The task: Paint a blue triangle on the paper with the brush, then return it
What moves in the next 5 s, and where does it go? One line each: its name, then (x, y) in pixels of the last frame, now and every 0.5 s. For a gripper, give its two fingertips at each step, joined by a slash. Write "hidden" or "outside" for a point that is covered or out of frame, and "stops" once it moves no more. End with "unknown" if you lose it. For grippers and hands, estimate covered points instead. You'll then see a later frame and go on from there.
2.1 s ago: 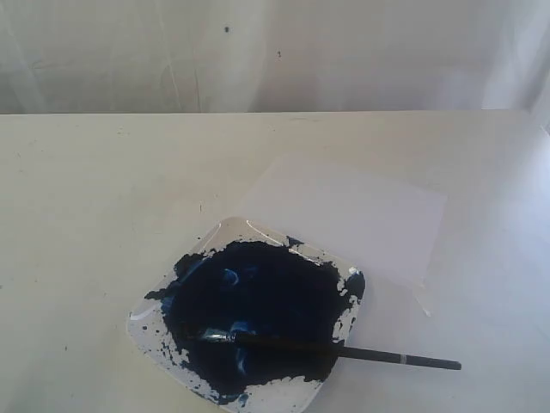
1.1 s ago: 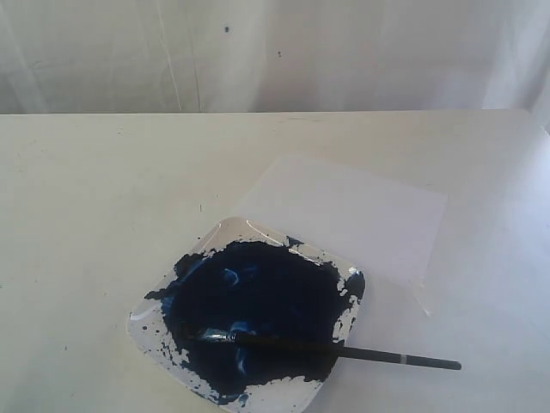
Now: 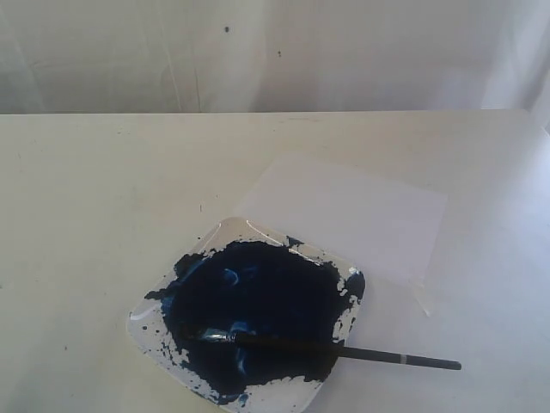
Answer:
black paintbrush: (320, 348) (320, 348) (320, 348) (320, 348) (320, 348) (320, 348) (320, 348) (320, 348) (320, 348) (317, 353) (313, 359)
robot's right gripper: outside outside (385, 388)/(385, 388) outside (338, 318)/(371, 350) (349, 338)/(373, 383) (344, 334)/(362, 379) (346, 344)/(360, 383) (344, 341)/(356, 380) (346, 343)/(358, 380) (349, 351)/(358, 378)

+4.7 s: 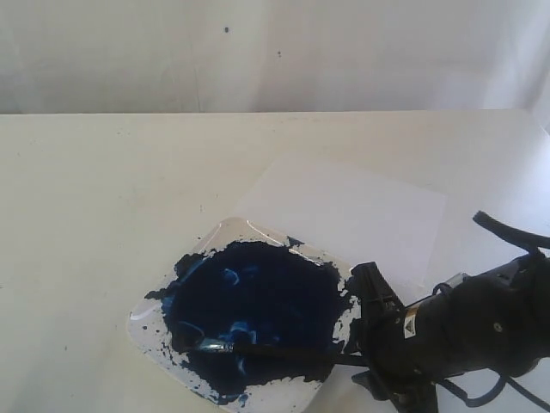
black paintbrush: (315, 356) (311, 361) (307, 366) (303, 364) (303, 333) (357, 206) (371, 130) (350, 114) (337, 116) (349, 103) (360, 97)
robot's right gripper: (349, 351)/(357, 378) (350, 352)/(357, 377) (351, 355)/(355, 372) (351, 355)/(355, 367) (345, 323)/(347, 336) (372, 182)/(376, 192) (367, 104)/(378, 102) (343, 61)/(355, 57) (319, 96)/(330, 92) (342, 45)/(354, 41) (355, 47)/(368, 43)

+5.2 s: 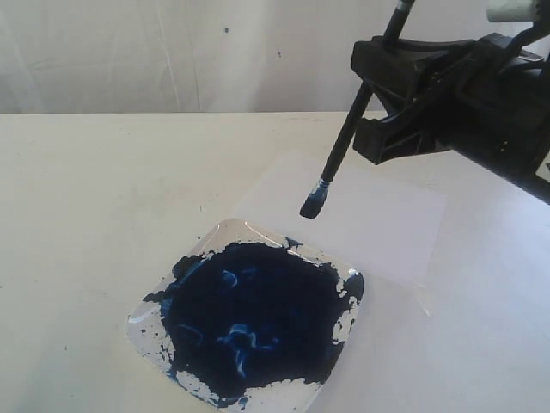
black paintbrush: (361, 100) (362, 102) (379, 96) (400, 89) (420, 82) (394, 88) (382, 89) (384, 84) (377, 90) (371, 112) (397, 110)
robot's left gripper: outside outside outside (206, 154)/(208, 155) (280, 165)/(281, 165) (274, 195)/(275, 195) (269, 205)/(270, 206) stops
robot's right gripper: (355, 48)/(368, 44) (356, 52)/(368, 47) (366, 58)/(378, 55) outside (432, 24)/(439, 24) (397, 52)/(404, 49) (381, 58)/(388, 55) (388, 49)/(395, 47) (373, 69)/(379, 67) (361, 92)/(367, 90) (374, 93)/(381, 91)

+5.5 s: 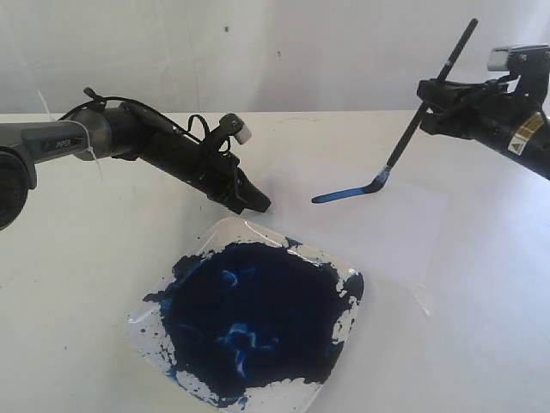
black paintbrush: (423, 108) (416, 86) (368, 91) (358, 98) (363, 106) (368, 116) (376, 124) (392, 127) (415, 130) (437, 117) (435, 84)
robot's right gripper: (420, 87)/(426, 85) (424, 48)/(430, 47) (358, 51)/(367, 51) (355, 75)/(363, 76) (356, 83)/(364, 83) (364, 93)/(372, 94) (376, 100)/(385, 100) (390, 106)/(399, 106) (407, 113)/(417, 113) (440, 112)/(450, 112) (436, 56)/(446, 57)

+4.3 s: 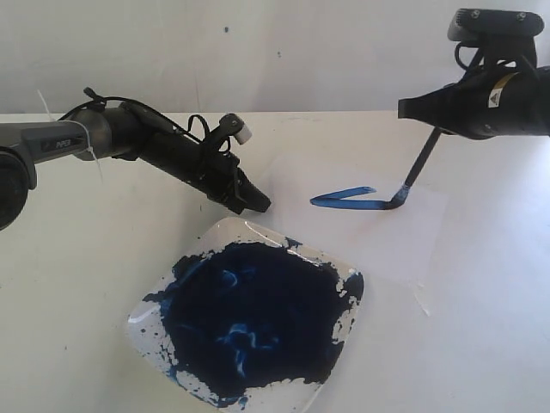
black paintbrush: (437, 131) (436, 97) (432, 88) (429, 110) (435, 121) (444, 127) (454, 128) (456, 123) (466, 113) (476, 102) (468, 96)
robot's left gripper: (267, 207)/(268, 208) (267, 207)/(268, 208) (267, 207)/(268, 208) (267, 207)/(268, 208) (267, 207)/(268, 208) (267, 207)/(268, 208) (267, 206)/(268, 207) (267, 206)/(268, 207) (257, 174)/(258, 175) (137, 105)/(139, 106) (66, 151)/(68, 152)
robot's right gripper: (435, 112)/(445, 112) (440, 85)/(450, 85) (423, 83)/(433, 84) (421, 99)/(430, 100) (430, 110)/(439, 111) (438, 117)/(448, 118) (447, 118)/(457, 119) (451, 110)/(461, 111) (462, 84)/(472, 85) (506, 64)/(518, 67) (482, 59)/(493, 64)

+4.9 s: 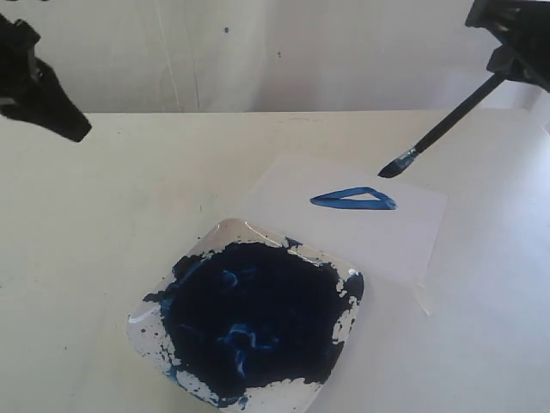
black paintbrush: (480, 94) (418, 104) (356, 114) (337, 174) (325, 227) (344, 252) (357, 263) (348, 229) (343, 226) (341, 247) (339, 259)
robot's left gripper: (81, 132)/(83, 133) (17, 221)/(20, 223) (16, 207)/(20, 208) (44, 216)/(48, 217) (44, 227)/(48, 228) stops
robot's right gripper: (493, 59)/(504, 64) (444, 64)/(454, 70) (361, 88)/(370, 94) (326, 150)/(331, 158) (349, 195)/(353, 202) (373, 251)/(378, 259) (378, 240)/(382, 248) (368, 201)/(371, 209) (358, 201)/(362, 209) (354, 228)/(359, 236) (352, 242)/(356, 250)

